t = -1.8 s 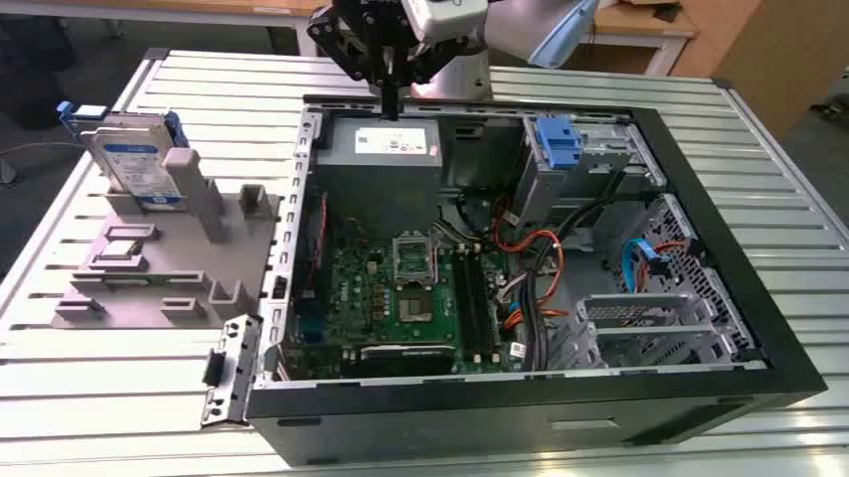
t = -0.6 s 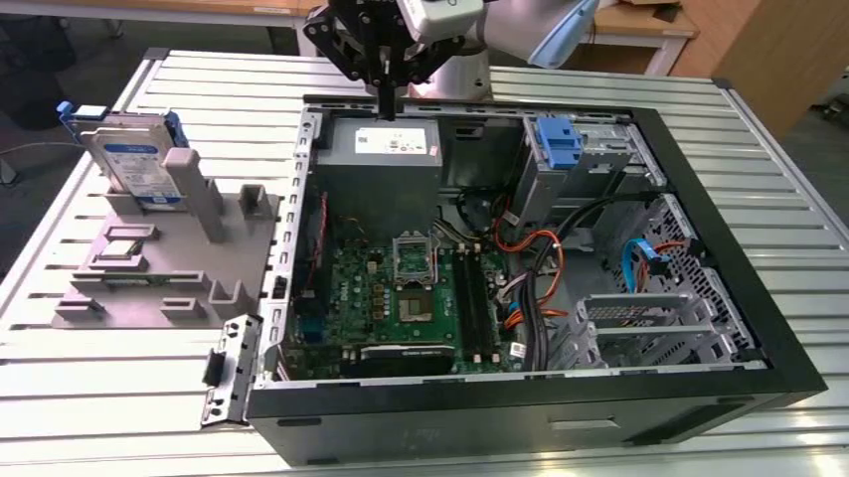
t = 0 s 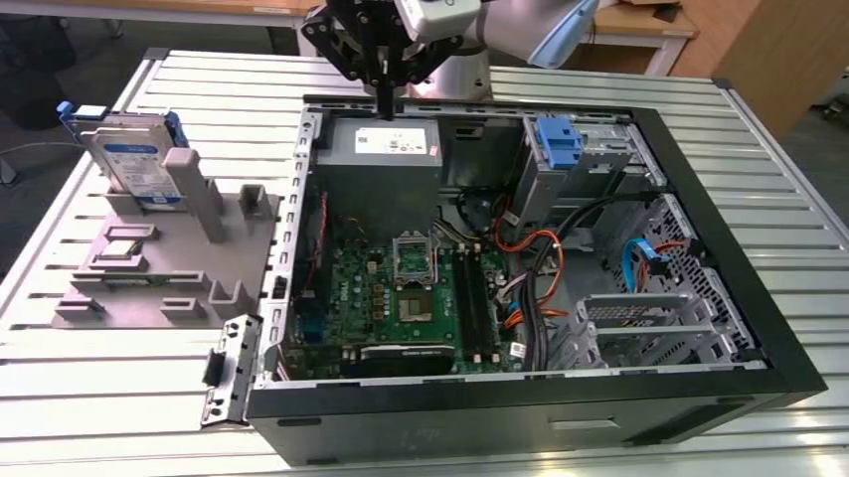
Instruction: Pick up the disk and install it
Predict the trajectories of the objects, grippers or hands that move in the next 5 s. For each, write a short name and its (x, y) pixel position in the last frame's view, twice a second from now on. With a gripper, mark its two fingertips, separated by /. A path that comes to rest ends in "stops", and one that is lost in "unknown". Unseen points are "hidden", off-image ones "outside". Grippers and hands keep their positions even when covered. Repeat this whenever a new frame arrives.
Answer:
black robot gripper: (381, 119)/(389, 119) (380, 119)/(388, 119) (378, 119)/(386, 119) (377, 119)/(385, 119) (373, 119)/(381, 119) (368, 119)/(376, 119) (361, 119)/(369, 119) (355, 119)/(362, 119) (350, 119)/(358, 119) (346, 119)/(354, 119) (342, 119)/(350, 119)

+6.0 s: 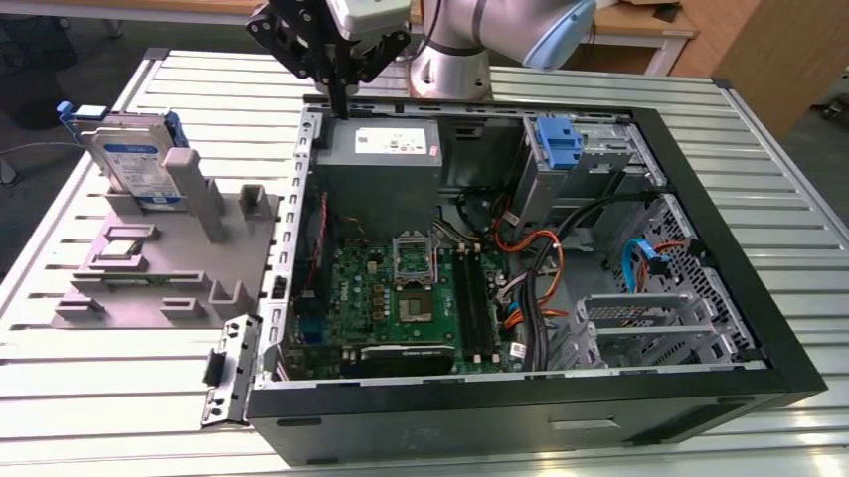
black robot gripper: (336, 118)/(344, 118) (331, 118)/(339, 118) (327, 118)/(335, 118) (322, 118)/(330, 118) (318, 118)/(325, 118) (314, 118)/(322, 118) (310, 118)/(318, 118) (302, 118)/(310, 118) (295, 118)/(303, 118) (291, 118)/(299, 118) (288, 118)/(296, 118)

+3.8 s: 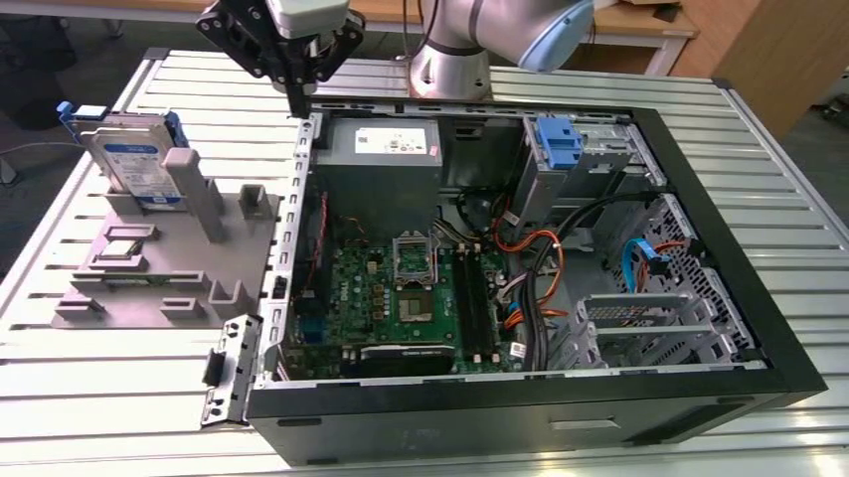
black robot gripper: (297, 118)/(305, 118) (293, 118)/(301, 118) (289, 118)/(297, 118) (286, 118)/(294, 118) (283, 118)/(291, 118) (279, 118)/(287, 118) (275, 118)/(283, 118) (272, 118)/(280, 118) (268, 118)/(276, 118) (264, 118)/(272, 118) (261, 118)/(269, 118)

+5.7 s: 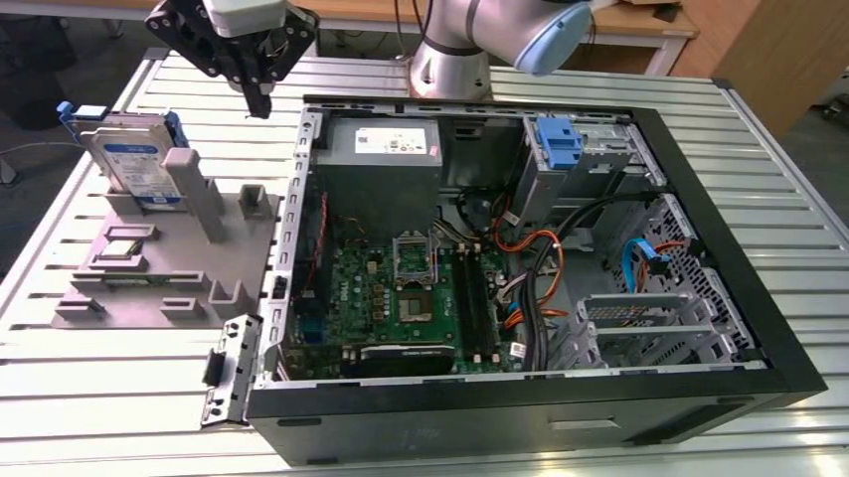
black robot gripper: (256, 118)/(264, 118) (253, 118)/(261, 118) (252, 118)/(260, 118) (251, 118)/(259, 118) (249, 118)/(257, 118) (246, 118)/(254, 118) (240, 118)/(248, 118) (232, 118)/(240, 118) (223, 119)/(231, 119) (215, 119)/(223, 119) (206, 119)/(214, 119)

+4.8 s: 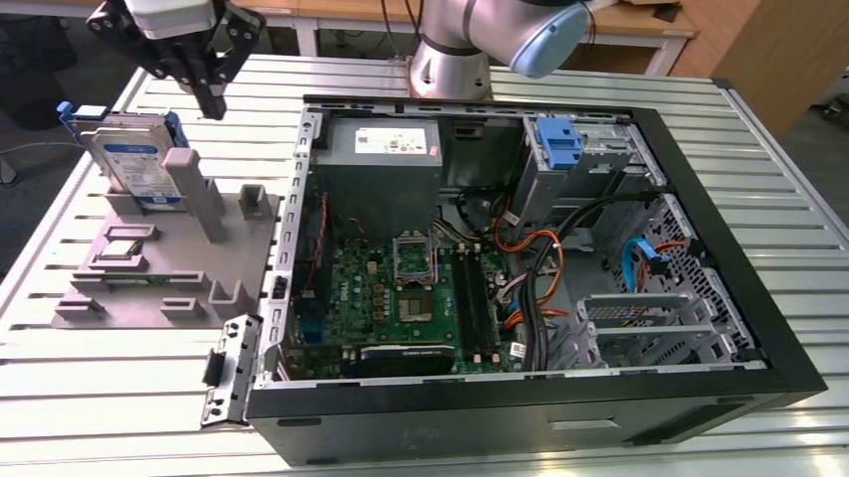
black robot gripper: (210, 119)/(218, 119) (200, 119)/(208, 119) (188, 119)/(196, 119) (173, 119)/(181, 119) (157, 120)/(165, 120) (140, 120)/(148, 120) (128, 122)/(136, 122) (119, 125)/(127, 125) (109, 127)/(117, 127) (102, 129)/(110, 129) (98, 131)/(106, 131)

